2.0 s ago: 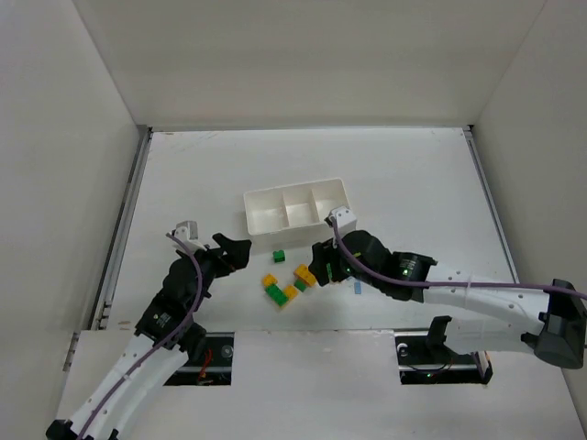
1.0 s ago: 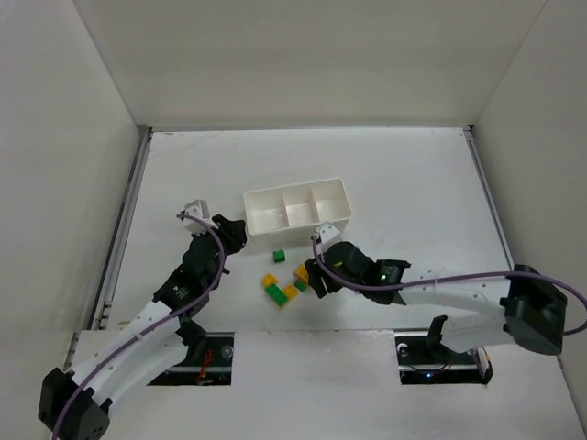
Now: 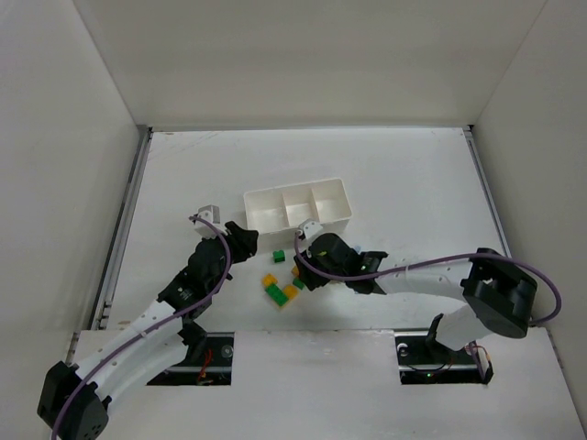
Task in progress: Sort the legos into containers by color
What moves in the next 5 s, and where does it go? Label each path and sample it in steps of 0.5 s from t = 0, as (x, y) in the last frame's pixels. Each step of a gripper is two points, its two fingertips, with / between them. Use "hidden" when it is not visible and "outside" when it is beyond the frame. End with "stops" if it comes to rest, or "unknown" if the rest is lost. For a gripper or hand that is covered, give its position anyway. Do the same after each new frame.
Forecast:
rounded yellow brick with orange print: (303, 275) (308, 240) (312, 214) (309, 218) (311, 215) (312, 207) (288, 203) (295, 207) (300, 222) hidden hidden
small green brick: (299, 283) (300, 248) (299, 220) (294, 223) (292, 220) (278, 218) (254, 218) (253, 223) (271, 219) (316, 207) (330, 213)
robot's left gripper: (244, 234)/(255, 231) (248, 232)/(263, 229) (281, 224)/(296, 223) (293, 223)/(301, 222) (293, 218)/(297, 217) (274, 215)/(278, 214) (246, 217)/(250, 215) (248, 222)/(252, 221) (261, 218)/(266, 217) (315, 201)/(320, 201) (323, 194)/(338, 192)
robot's right gripper: (300, 276)/(311, 268) (309, 247)/(318, 244) (311, 217)/(317, 217) (308, 221)/(314, 221) (310, 218)/(315, 218) (317, 209)/(322, 210) (281, 205)/(289, 206) (295, 204)/(304, 204) (307, 193)/(318, 192) (368, 200)/(373, 202) (365, 193)/(378, 197)

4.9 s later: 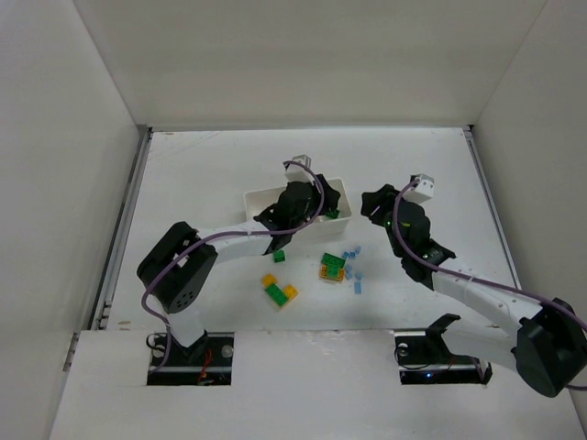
tiny light blue piece: (358, 249) hidden hidden hidden hidden (264, 227) stops
robot's left gripper: (324, 195)/(338, 193) (294, 203)/(304, 202) (295, 233)/(306, 234) (284, 236)/(296, 238) (247, 229)/(258, 227) (246, 240)/(257, 238) (319, 247)/(330, 251) (346, 250)/(353, 254) (340, 253)/(346, 257) (342, 253)/(349, 257) (340, 246)/(349, 251)
robot's right gripper: (365, 193)/(379, 198) (341, 218)/(350, 219) (356, 246)/(369, 248) (360, 245)/(362, 246) (294, 200)/(296, 200) (263, 204)/(277, 203) (354, 219)/(360, 220) (384, 243)/(392, 247) (380, 246)/(388, 250) (377, 245)/(385, 249) (375, 243)/(383, 247)

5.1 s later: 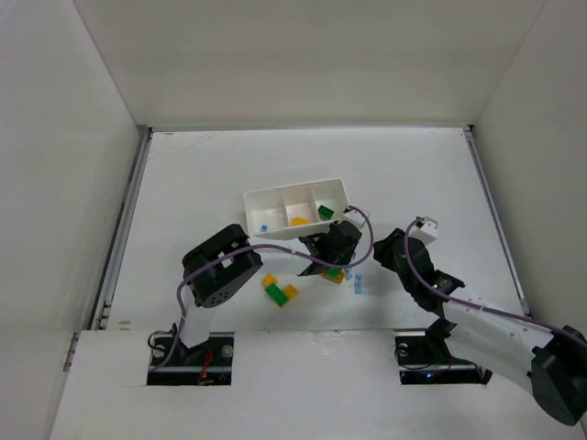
tiny light blue piece: (352, 255) (352, 255) hidden hidden hidden hidden hidden (260, 215) stops
robot's left gripper: (341, 246)/(349, 251) (341, 238)/(345, 241) (281, 204)/(286, 204) (264, 212)/(273, 211) (268, 208)/(280, 207) (250, 211)/(262, 210) (234, 223)/(245, 220) (236, 230)/(247, 228) (241, 238)/(253, 236) (238, 244)/(250, 242) (254, 265)/(266, 265)
robot's right gripper: (375, 243)/(383, 247) (368, 250)/(376, 253) (348, 250)/(359, 251) (347, 247)/(357, 248) (350, 251)/(353, 252) (309, 208)/(312, 209) (268, 202)/(276, 202) (274, 232)/(290, 229) (275, 259)/(292, 254) (275, 254)/(285, 251) (312, 201)/(323, 200)

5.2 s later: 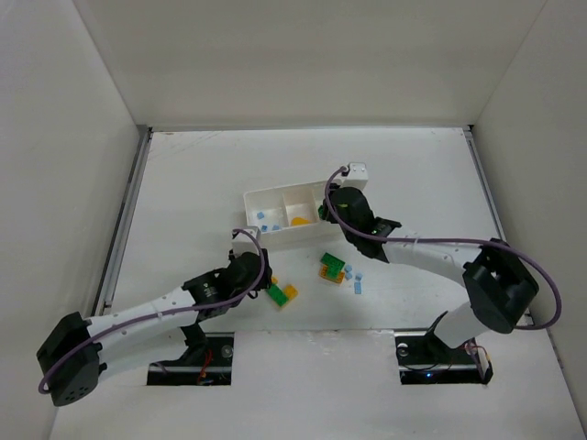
small yellow brick: (269, 280) hidden hidden hidden hidden hidden hidden (293, 207) stops
yellow oblong brick: (287, 295) (287, 295) (287, 295) (287, 295) (287, 295) (287, 295) (287, 295) (287, 295) hidden hidden (287, 251)
robot's left gripper: (257, 269)/(270, 269) (255, 273)/(273, 271) (258, 280)/(276, 276) (263, 277)/(278, 273) (265, 266)/(276, 264) (280, 224)/(292, 223) (290, 206)/(303, 204) (276, 199)/(293, 196) (237, 231)/(253, 227) (229, 240)/(245, 235) (235, 240)/(252, 236)
robot's right gripper: (326, 200)/(336, 200) (321, 196)/(340, 196) (320, 208)/(339, 206) (313, 212)/(333, 210) (322, 214)/(339, 213) (325, 220)/(349, 218) (338, 228)/(346, 227) (290, 281)/(306, 271) (261, 294)/(277, 280) (265, 295)/(275, 287) (271, 257)/(280, 254)

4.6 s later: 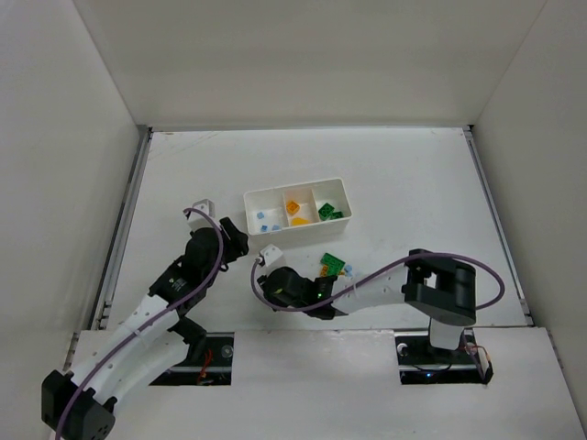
long green brick: hidden hidden (294, 211) (292, 211) (294, 212) (301, 215) (316, 210) (328, 209) (329, 213) stops
yellow oblong brick: hidden (287, 251) (293, 218) (290, 219) (290, 219) (278, 214) (268, 212) (274, 209) (287, 203) (296, 203) (302, 204)
robot's left gripper: (229, 239)/(245, 235) (239, 240)/(256, 236) (272, 240)/(290, 240) (286, 232)/(304, 232) (290, 226)/(299, 226) (291, 225)/(298, 225) (264, 216)/(271, 216) (275, 217)/(282, 217) (291, 208)/(298, 208) (300, 210)/(306, 209) (296, 211)/(308, 208)
robot's right gripper: (266, 293)/(273, 287) (277, 237)/(286, 236) (289, 198)/(297, 202) (286, 195)/(292, 202) (290, 201)/(295, 207) (295, 201)/(299, 208) (315, 195)/(321, 200) (327, 196)/(336, 197) (327, 190)/(343, 190) (337, 203)/(343, 204) (324, 254)/(343, 252)

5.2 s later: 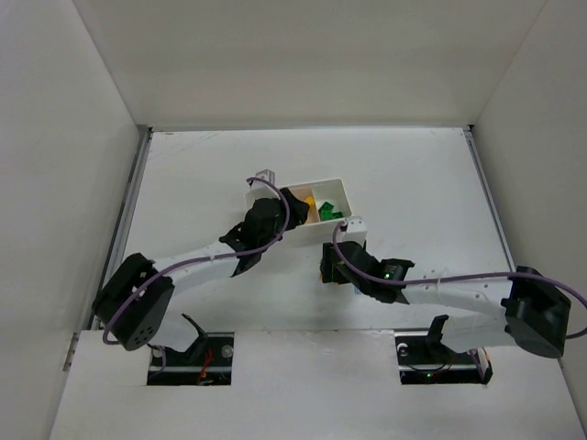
green brick: (333, 269) hidden hidden hidden hidden (316, 251) (315, 252) (314, 249) (320, 235) (327, 220) (331, 210)
long orange-yellow brick: (332, 274) (332, 274) (332, 274) (332, 274) (321, 263) (309, 252) (307, 254) (305, 256) (298, 244) (291, 233) (287, 225)
robot's left gripper: (295, 208)/(307, 205) (287, 234)/(300, 233) (283, 256)/(296, 256) (283, 258)/(296, 257) (290, 263)/(305, 261) (297, 256)/(307, 253) (298, 253)/(306, 250) (300, 250)/(304, 249) (294, 252)/(298, 251) (284, 249)/(289, 248) (281, 214)/(286, 213)
robot's right gripper: (322, 266)/(341, 263) (326, 274)/(342, 272) (324, 269)/(343, 267) (325, 269)/(339, 267) (323, 260)/(334, 259) (310, 253)/(320, 251) (309, 256)/(318, 254) (308, 252)/(316, 251) (319, 232)/(326, 232) (327, 199)/(337, 200) (331, 198)/(345, 199)

